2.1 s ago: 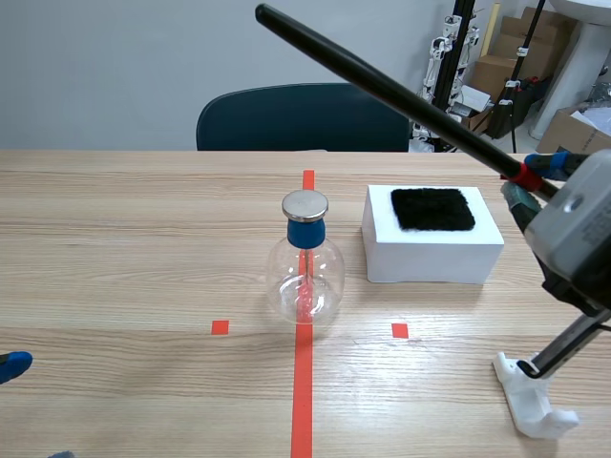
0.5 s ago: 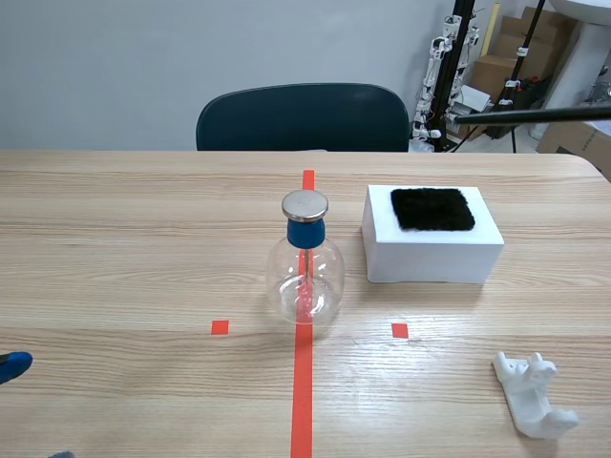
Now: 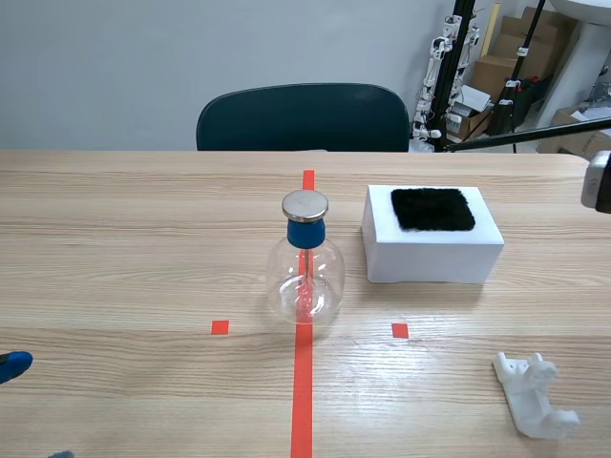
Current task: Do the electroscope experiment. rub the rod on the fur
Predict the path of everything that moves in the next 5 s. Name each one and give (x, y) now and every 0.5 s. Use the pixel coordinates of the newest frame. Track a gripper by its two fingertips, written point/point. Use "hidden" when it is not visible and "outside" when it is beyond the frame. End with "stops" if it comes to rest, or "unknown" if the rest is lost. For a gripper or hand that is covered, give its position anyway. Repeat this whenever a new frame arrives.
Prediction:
black rod with red band: (555, 132) (542, 187) (518, 194) (524, 190) (529, 186) (501, 188) (502, 188) (531, 184) (506, 180) (499, 181) (512, 181)
robot's right gripper: outside outside (600, 179)/(600, 170) outside outside (595, 172)/(595, 162) (584, 174)/(584, 165) (609, 158)/(609, 149) outside (586, 168)/(586, 159) (584, 168)/(584, 159)

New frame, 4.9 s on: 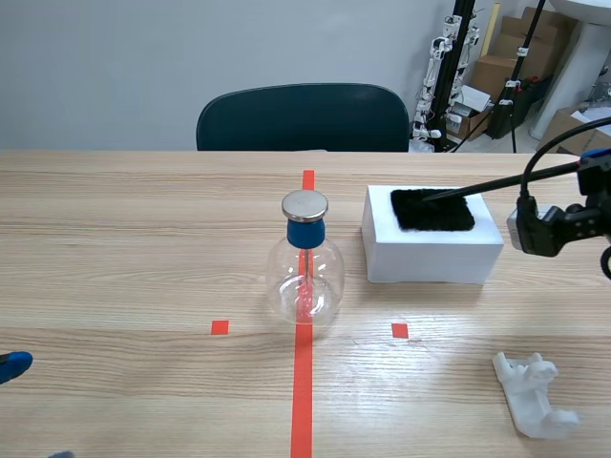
black rod with red band: (511, 181) (517, 182) (500, 185) (499, 186) (504, 185) (519, 184) (529, 187) (543, 179) (567, 136) (519, 181) (456, 267)
robot's right gripper: (590, 167)/(589, 158) (594, 170)/(594, 161) (590, 171)/(590, 162) outside (604, 170)/(604, 161) (570, 175)/(570, 166) (576, 176)/(576, 167) outside outside outside (578, 275)/(591, 262)

